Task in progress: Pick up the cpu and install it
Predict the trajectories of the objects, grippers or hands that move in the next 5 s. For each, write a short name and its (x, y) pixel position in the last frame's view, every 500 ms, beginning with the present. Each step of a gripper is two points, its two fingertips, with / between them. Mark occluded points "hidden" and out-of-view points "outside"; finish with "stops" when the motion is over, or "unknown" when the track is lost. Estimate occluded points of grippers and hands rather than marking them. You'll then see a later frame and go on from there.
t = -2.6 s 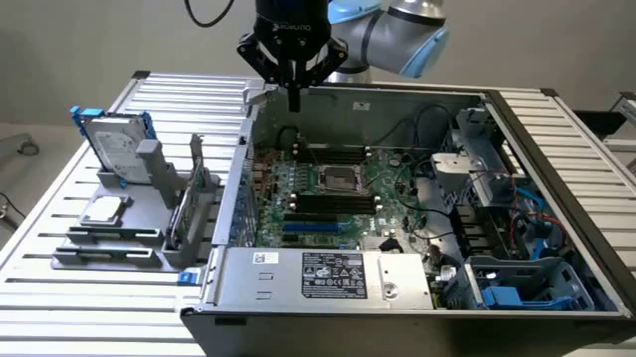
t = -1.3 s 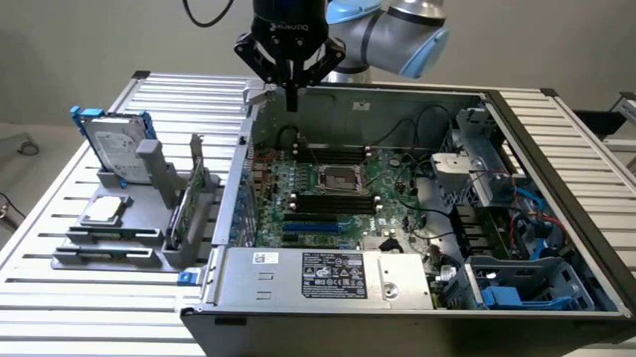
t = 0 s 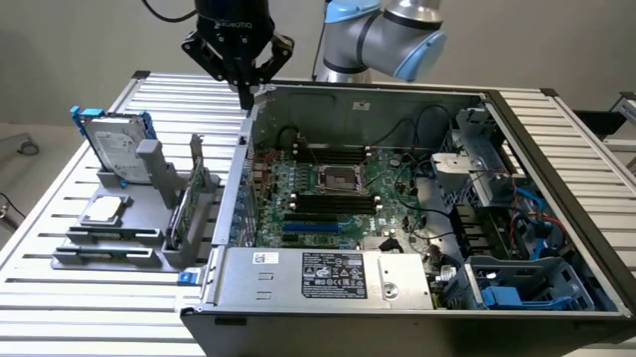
gripper: (250, 108)/(249, 108) (233, 107)/(232, 107) (216, 107)/(216, 106) (200, 106)/(199, 106) (184, 106)/(184, 106) (169, 106)/(169, 106) (154, 106)/(154, 106) (140, 106)/(139, 106) (126, 106)/(126, 106) (112, 108)/(112, 108) (99, 112)/(99, 112)

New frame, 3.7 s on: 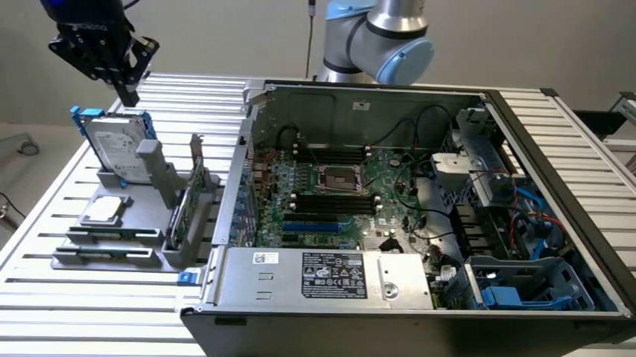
gripper: (134, 106)/(134, 106) (121, 107)/(120, 107) (107, 110)/(106, 110) (95, 113)/(94, 113) (87, 118)/(87, 118) (81, 123)/(81, 123) (78, 128)/(77, 128) stops

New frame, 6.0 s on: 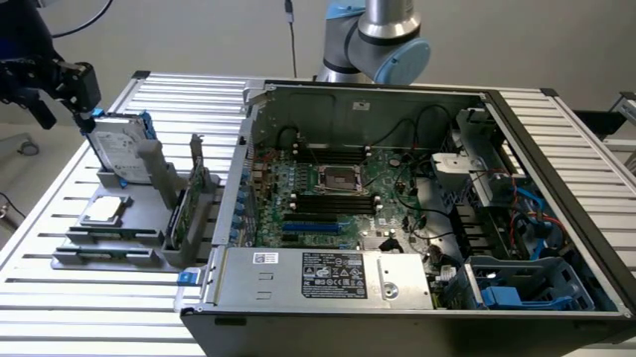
gripper: (90, 132)/(56, 129) (92, 136)/(55, 133) (93, 140)/(56, 137) (96, 145)/(59, 142) (97, 151)/(61, 148) (98, 158)/(61, 156) (98, 166)/(62, 164) (99, 172)/(62, 171) (102, 178)/(65, 177) (106, 184)/(70, 182) (110, 189)/(74, 188)

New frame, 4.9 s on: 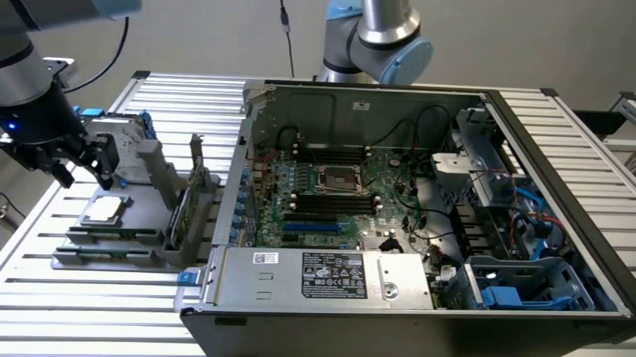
gripper: (109, 188)/(73, 187) (113, 193)/(77, 192) (115, 197)/(80, 195) (117, 200)/(82, 199) (120, 203)/(85, 202) (121, 206)/(87, 205) (122, 208)/(88, 206) stops

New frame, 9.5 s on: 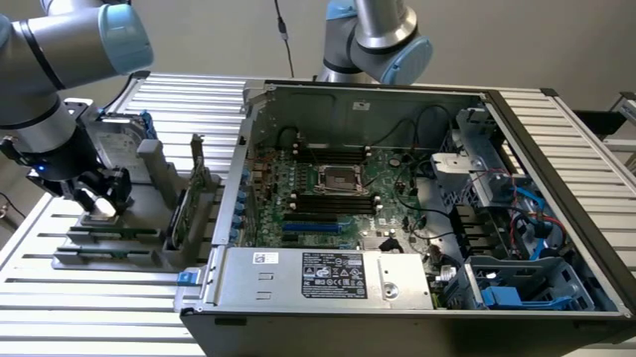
square silver CPU: (103, 208) (103, 208) (103, 208) (103, 208) (103, 208) (103, 208) (103, 208) (103, 208) (103, 208) (100, 202) (94, 194)
gripper: (122, 211)/(93, 209) (122, 210)/(92, 208) (122, 210)/(92, 208) (122, 210)/(92, 209) (122, 211)/(93, 209) (123, 211)/(93, 210) (123, 211)/(93, 210) (122, 212)/(95, 211) (122, 212)/(95, 211) (118, 206)/(91, 205) (113, 198)/(85, 196)

